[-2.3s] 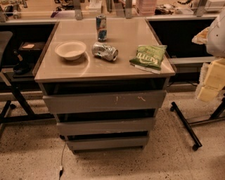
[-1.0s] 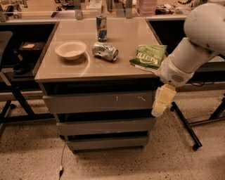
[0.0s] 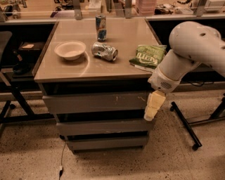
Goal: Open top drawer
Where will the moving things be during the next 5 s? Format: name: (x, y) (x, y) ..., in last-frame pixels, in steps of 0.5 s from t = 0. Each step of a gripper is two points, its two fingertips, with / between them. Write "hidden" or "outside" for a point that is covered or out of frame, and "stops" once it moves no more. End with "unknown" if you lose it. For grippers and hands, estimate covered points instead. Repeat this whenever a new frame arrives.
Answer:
gray top drawer: (105, 98) (105, 98) (105, 98) (105, 98) (105, 99) (105, 100) (105, 104) (105, 107) stops
robot gripper with yellow fingers: (148, 120)/(147, 110) (142, 120)/(141, 110) (140, 121)/(139, 111) (140, 121)/(139, 111) (141, 122)/(140, 112) (142, 123)/(140, 113) (143, 128)/(142, 118) (146, 136)/(144, 126) (149, 147)/(148, 135) (150, 150)/(148, 139) (144, 145)/(143, 134)

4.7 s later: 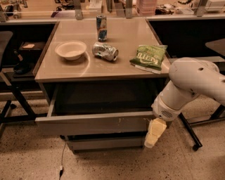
gray top drawer: (105, 109) (105, 109) (105, 109) (105, 111) (105, 113) (105, 116) (105, 117) (105, 119) (105, 121) (105, 122) (105, 124)
robot gripper with yellow fingers: (148, 146)/(147, 136) (142, 144)/(141, 133) (141, 146)/(140, 135) (142, 150)/(140, 139) (144, 155)/(143, 144) (147, 161)/(146, 148) (153, 171)/(152, 158) (154, 175)/(152, 161) (155, 178)/(153, 165) (159, 179)/(157, 166) (163, 179)/(161, 168)

